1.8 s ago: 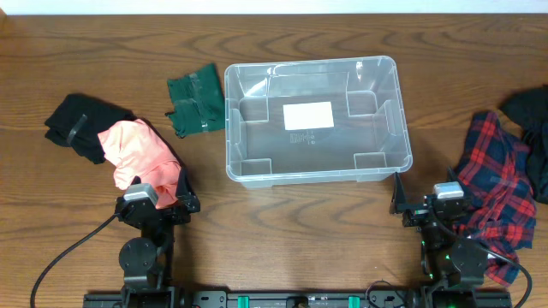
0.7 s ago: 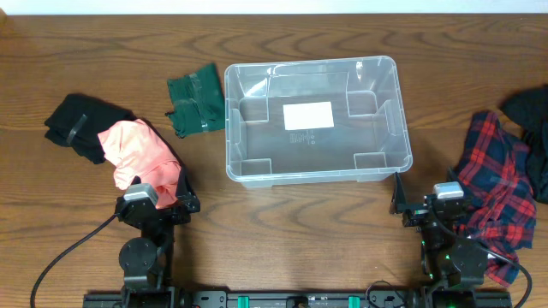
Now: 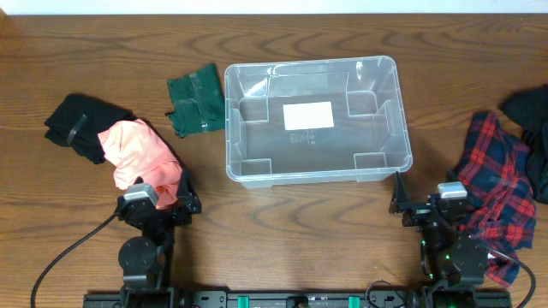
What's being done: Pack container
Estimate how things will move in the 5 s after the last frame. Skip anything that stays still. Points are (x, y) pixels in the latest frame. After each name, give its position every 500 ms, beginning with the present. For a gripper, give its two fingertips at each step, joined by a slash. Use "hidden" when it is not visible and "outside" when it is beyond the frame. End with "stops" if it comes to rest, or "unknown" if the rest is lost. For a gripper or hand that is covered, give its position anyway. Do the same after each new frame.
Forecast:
red plaid shirt: (492, 197) (492, 197) (492, 197) (492, 197) (487, 191) (482, 185) (409, 158) (318, 125) (312, 136) stops
robot's left gripper: (144, 177)/(185, 170) (138, 166)/(182, 156) (143, 160)/(187, 148) stops
robot's right gripper: (398, 172)/(446, 169) (440, 161)/(495, 173) (466, 145)/(521, 162) (468, 165)/(513, 184) (463, 170)/(499, 185) (485, 169)/(486, 170) (431, 64)/(432, 63) (322, 111)/(323, 110) (309, 125)/(345, 97) (494, 93)/outside (523, 142)/outside

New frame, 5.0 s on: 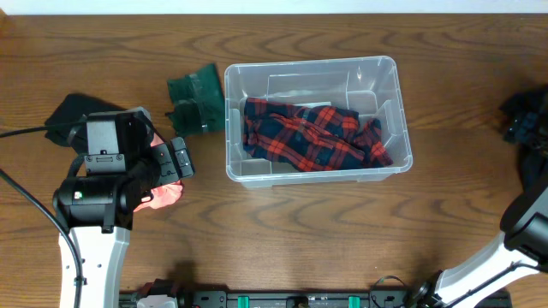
dark navy rolled garment: hidden hidden hidden (536, 167) (477, 51) (402, 63) (326, 111) stops
large black garment: (533, 141) (533, 141) (533, 141) (533, 141) hidden hidden (533, 141) (533, 141) (533, 141) (533, 141) (515, 88)
robot's right gripper: (523, 142)/outside (537, 144)/outside outside outside (504, 67)/(505, 67) (349, 90)/(350, 90) (332, 123)/(367, 102) (479, 72)/(538, 74) (511, 135)/outside (546, 166)/(546, 166) (520, 91)/(520, 91)

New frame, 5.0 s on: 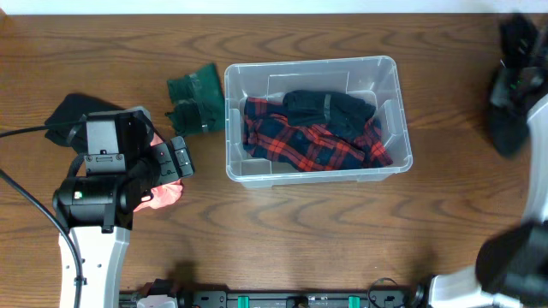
red plaid shirt: (313, 137) (313, 137) (313, 137) (313, 137) (313, 137) (313, 137) (310, 130) (308, 126) stops
dark navy rolled garment: (329, 112) (329, 112) (328, 107) (328, 107) (328, 107) (328, 107) (326, 101) stops
large black garment: (515, 88) (315, 106) (307, 147) (309, 133) (313, 132) (317, 137) (315, 127) (314, 121) stops
pink garment: (143, 163) (143, 163) (143, 163) (143, 163) (143, 163) (143, 163) (143, 163) (143, 163) (143, 163) (150, 162) (182, 129)
robot's left gripper: (143, 159)/(187, 147) (143, 159)/(187, 147) (143, 160)/(187, 147) (143, 160)/(187, 147) (143, 160)/(187, 147) (143, 159)/(187, 147) (143, 160)/(187, 147) (136, 160)/(180, 147) (105, 170)/(141, 145) (132, 179)/(157, 156) (162, 142)/(164, 140)
robot's right gripper: (520, 91)/(520, 91) (367, 98)/(367, 98) (340, 136)/(340, 136) (358, 67)/(358, 67) (327, 146)/(355, 124) (341, 78)/(355, 70) (337, 157)/(349, 151) (333, 124)/(369, 110) (375, 113)/(422, 102) (387, 117)/(426, 109) (391, 120)/(405, 117)

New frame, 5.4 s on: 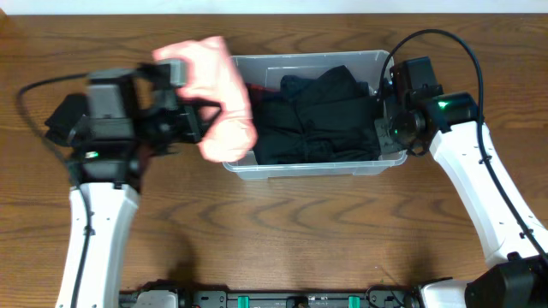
clear plastic bin: (313, 114) (313, 114) (313, 114) (313, 114) (313, 114) (330, 116) (347, 118) stops
red plaid shirt: (308, 126) (308, 126) (308, 126) (308, 126) (308, 126) (324, 127) (339, 127) stops
dark navy rolled garment: (325, 98) hidden hidden (325, 98) (325, 98) (340, 99) (356, 101) stops
large black garment: (314, 121) (314, 121) (314, 121) (314, 121) (314, 121) (330, 123) (345, 125) stops
pink garment: (211, 96) (347, 100) (356, 112) (353, 111) (356, 117) (372, 120) (388, 123) stops
green folded garment: hidden (199, 101) (199, 101) (199, 101) (199, 101) (199, 101) (199, 101) (199, 101) (199, 101) (213, 88) (232, 70)
robot's left gripper: (220, 103)/(223, 103) (347, 105)/(349, 107) (345, 124)/(371, 128) (260, 90)/(295, 89) (194, 109)/(227, 96) (187, 113)/(219, 99) (187, 113)/(219, 99) (164, 107)/(196, 91) (164, 109)/(189, 92) (200, 112)/(202, 111) (221, 70)/(223, 69)
robot's right gripper: (389, 136)/(396, 135) (444, 119)/(466, 121) (454, 123)/(476, 126) (387, 96)/(396, 93) (356, 120)/(364, 118) (382, 131)/(386, 130) (395, 127)/(402, 125) (408, 94)/(465, 86) (416, 116)/(473, 108) (427, 116)/(467, 112) (449, 119)/(495, 118)

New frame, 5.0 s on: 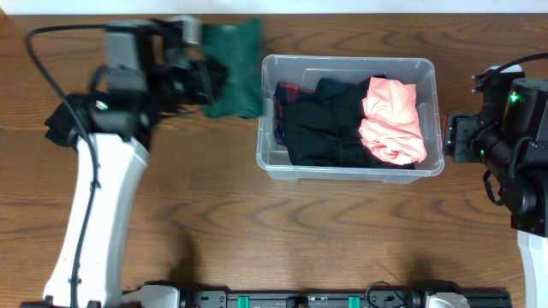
green folded garment: (232, 70) (332, 113) (333, 119) (334, 123) stops
black folded garment with tape band: (89, 127) (89, 127) (89, 127) (89, 127) (91, 127) (103, 118) (173, 100) (287, 90) (288, 97) (289, 104) (284, 107)
robot's left gripper: (221, 70)/(223, 69) (324, 106)/(326, 106) (292, 113)/(331, 117) (89, 92)/(130, 69) (68, 155)/(90, 124) (99, 131)/(100, 130) (146, 75)/(148, 74) (276, 109)/(278, 109) (274, 116)/(275, 116) (274, 109)/(284, 110) (245, 76)/(281, 82)

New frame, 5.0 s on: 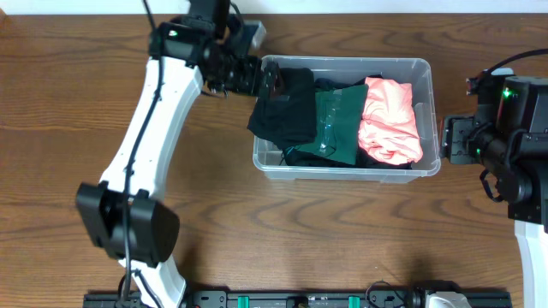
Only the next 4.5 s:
black folded garment with tape band: (284, 107) (285, 112) (280, 118) stops
robot's left gripper: (245, 76)/(281, 82) (286, 84)/(287, 84) (280, 109)/(311, 116) (152, 59)/(200, 57) (85, 102)/(128, 80) (65, 113)/(106, 86) (66, 113)/(107, 87) (109, 93)/(153, 80) (118, 103)/(164, 96) (135, 184)/(184, 184)
robot's right gripper: (445, 125)/(488, 124) (444, 125)/(487, 124) (443, 125)/(487, 124) (427, 122)/(466, 118) (329, 95)/(329, 95) (269, 140)/(269, 140) (277, 120)/(295, 108) (403, 73)/(457, 70) (436, 138)/(490, 145) (434, 199)/(490, 208)

